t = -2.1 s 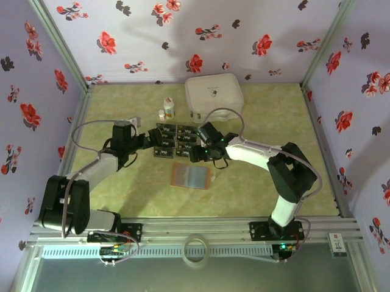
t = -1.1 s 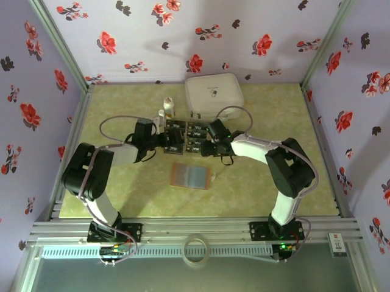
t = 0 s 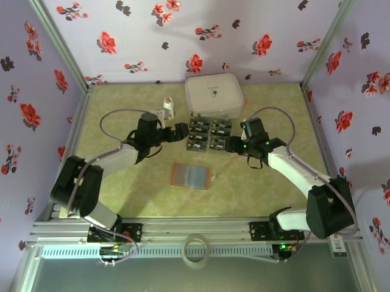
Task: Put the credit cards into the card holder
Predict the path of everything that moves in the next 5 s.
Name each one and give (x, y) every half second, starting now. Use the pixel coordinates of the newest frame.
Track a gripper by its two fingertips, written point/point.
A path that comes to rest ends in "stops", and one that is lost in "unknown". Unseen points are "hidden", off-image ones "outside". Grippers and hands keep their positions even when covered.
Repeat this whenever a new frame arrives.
robot's left gripper: (172, 130)/(188, 127) (151, 152)/(170, 147) (142, 163)/(161, 156) stops
robot's right gripper: (228, 145)/(241, 147) (218, 142)/(230, 140) (198, 143)/(204, 137) (196, 143)/(200, 138) (195, 145)/(198, 141) (196, 144)/(198, 141) (195, 146)/(198, 140) (195, 144)/(199, 138) (196, 143)/(198, 140) (196, 142)/(197, 141) (194, 141)/(194, 140)

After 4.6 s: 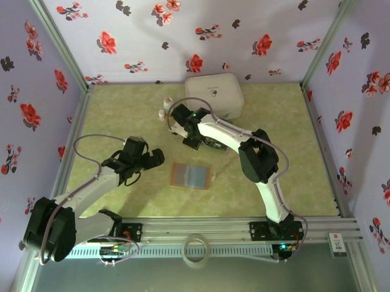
black VIP credit card: (192, 142) (190, 142) (200, 150) (211, 155) (213, 157) (211, 156) (207, 159) (203, 162) (198, 164) (197, 168) (197, 169)
robot's left gripper: (140, 163)/(159, 156) (140, 163)/(160, 156) (147, 167)/(167, 161) (163, 172)/(183, 169) (175, 178)/(194, 177) (166, 175)/(187, 174) (161, 170)/(183, 173) (159, 171)/(180, 175) (156, 176)/(177, 180) stops
robot's right gripper: (195, 141)/(195, 141) (194, 141)/(194, 141) (200, 144)/(200, 144) (214, 156)/(215, 156) (217, 156)/(217, 156) (215, 157)/(216, 157) (210, 161)/(210, 161) (208, 163)/(208, 164) (203, 166)/(203, 166) (203, 169)/(203, 169) (202, 170)/(202, 170)

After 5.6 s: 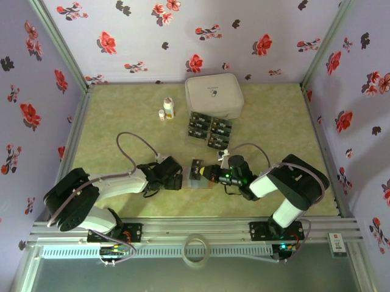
black VIP credit card: (196, 170) (196, 171) (196, 173) (196, 174) (196, 175) (195, 175) (195, 175) stops
robot's right gripper: (201, 171)/(201, 171) (200, 174)/(200, 174) (201, 175)/(201, 175) (201, 176)/(201, 176) (201, 176)/(201, 176) (201, 176)/(201, 176) (199, 177)/(199, 177) stops

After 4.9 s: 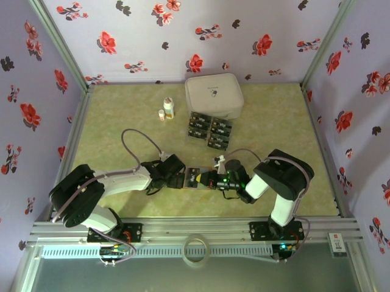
black VIP credit card: (193, 178) (192, 177) (192, 178) (192, 178) (192, 178) (190, 178) (187, 178) (184, 178) stops
robot's left gripper: (157, 175)/(178, 178) (156, 176)/(178, 178) (150, 171)/(172, 171) (143, 175)/(164, 176) (144, 174)/(166, 175) (146, 173)/(167, 175) (147, 173)/(168, 175) (149, 173)/(170, 175) (144, 171)/(165, 173) (144, 174)/(166, 176) (146, 174)/(167, 176)
robot's right gripper: (198, 179)/(198, 179) (194, 176)/(198, 178) (197, 168)/(202, 168) (205, 172)/(205, 172) (202, 174)/(202, 174) (198, 175)/(198, 175) (194, 175)/(194, 175) (187, 175)/(187, 175) (188, 172)/(189, 172) (190, 175)/(191, 175) (190, 175)/(190, 175)

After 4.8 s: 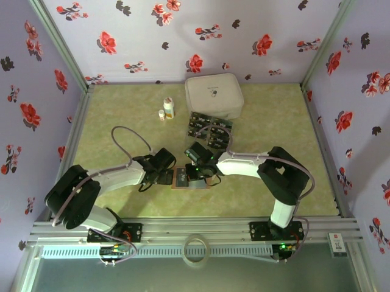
robot's left gripper: (145, 174)/(167, 176) (146, 174)/(167, 176) (144, 168)/(166, 170) (159, 168)/(181, 170) (165, 171)/(187, 174) (169, 170)/(190, 173) (171, 172)/(192, 176) (170, 175)/(190, 179) stops
robot's right gripper: (190, 175)/(190, 175) (188, 175)/(189, 175) (197, 160)/(203, 159) (200, 165)/(201, 165) (201, 169)/(201, 169) (200, 171)/(200, 171) (199, 170)/(199, 170) (198, 169)/(201, 169) (197, 166)/(202, 166) (197, 170)/(202, 171) (195, 172)/(200, 172)

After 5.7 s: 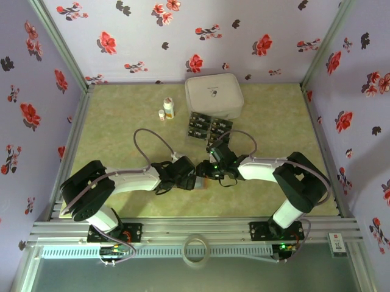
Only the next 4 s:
black VIP credit card: hidden hidden (179, 178) (179, 178) (179, 178) (179, 178) (180, 177) (185, 175) (189, 173)
tan card holder with clear sleeves: (188, 178) (188, 178) (187, 178) (187, 178) (187, 178) (187, 178) (189, 177) (193, 175) (198, 174)
robot's left gripper: (170, 175)/(190, 179) (170, 175)/(190, 179) (169, 172)/(190, 177) (153, 163)/(175, 164) (145, 165)/(167, 165) (146, 170)/(167, 170) (151, 166)/(173, 167) (157, 164)/(178, 165) (160, 162)/(181, 164)
robot's right gripper: (197, 173)/(202, 174) (194, 172)/(198, 173) (193, 172)/(197, 173) (182, 171)/(187, 172) (172, 173)/(177, 174) (192, 162)/(200, 162) (213, 177)/(217, 177) (222, 171)/(222, 171) (221, 162)/(234, 164)

